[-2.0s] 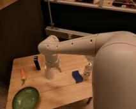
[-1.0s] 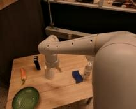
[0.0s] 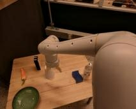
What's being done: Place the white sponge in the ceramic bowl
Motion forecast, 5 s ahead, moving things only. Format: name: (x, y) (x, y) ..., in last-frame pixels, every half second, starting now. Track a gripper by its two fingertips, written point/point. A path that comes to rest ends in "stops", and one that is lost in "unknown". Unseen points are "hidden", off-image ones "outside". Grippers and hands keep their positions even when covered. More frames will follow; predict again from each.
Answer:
robot's right gripper: (47, 72)/(61, 70) (47, 72)/(61, 70) (51, 71)/(64, 70) (54, 70)/(67, 69) (58, 67)/(70, 65) (67, 59)/(77, 56) (70, 59)/(80, 57) (68, 68)/(79, 64) (71, 70)/(81, 67) (69, 71)/(79, 68) (70, 73)/(79, 69)

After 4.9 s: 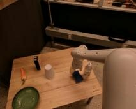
blue and white sponge: (77, 77) (77, 77) (77, 77) (78, 77) (78, 77) (76, 76) (75, 74) (67, 66) (56, 69) (45, 79) (35, 87)
robot's right gripper: (70, 73)/(79, 69) (70, 73)/(80, 69) (70, 74)/(79, 70) (72, 74)/(77, 72) (74, 73)/(75, 73) (74, 73)/(75, 73) (72, 71)/(73, 71) (65, 62)/(66, 62) (52, 64)/(53, 64) (41, 74)/(42, 73) (26, 88)/(29, 84)

